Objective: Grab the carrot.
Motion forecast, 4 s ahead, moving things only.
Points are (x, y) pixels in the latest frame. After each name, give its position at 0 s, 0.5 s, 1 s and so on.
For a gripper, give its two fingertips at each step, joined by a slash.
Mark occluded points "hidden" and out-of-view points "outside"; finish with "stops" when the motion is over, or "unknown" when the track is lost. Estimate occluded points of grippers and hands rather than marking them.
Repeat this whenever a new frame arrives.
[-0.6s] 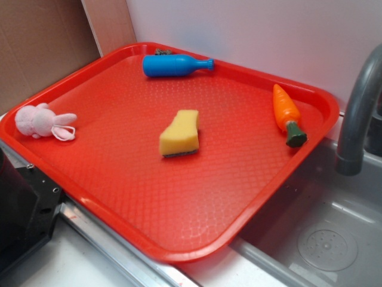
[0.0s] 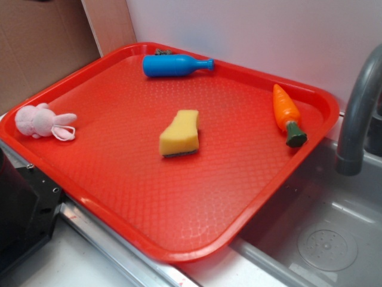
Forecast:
orange toy carrot: (289, 115) (289, 115) (289, 115) (289, 115) (289, 115) (280, 118) (266, 123) (181, 69) (130, 36)
robot's right gripper: outside (101, 33)/(156, 29) (102, 33)/(157, 28) (166, 43)/(219, 37) (228, 72)/(279, 70) (263, 110)/(312, 108) (260, 120)/(295, 119) (176, 68)/(209, 73) (102, 20)/(136, 28)

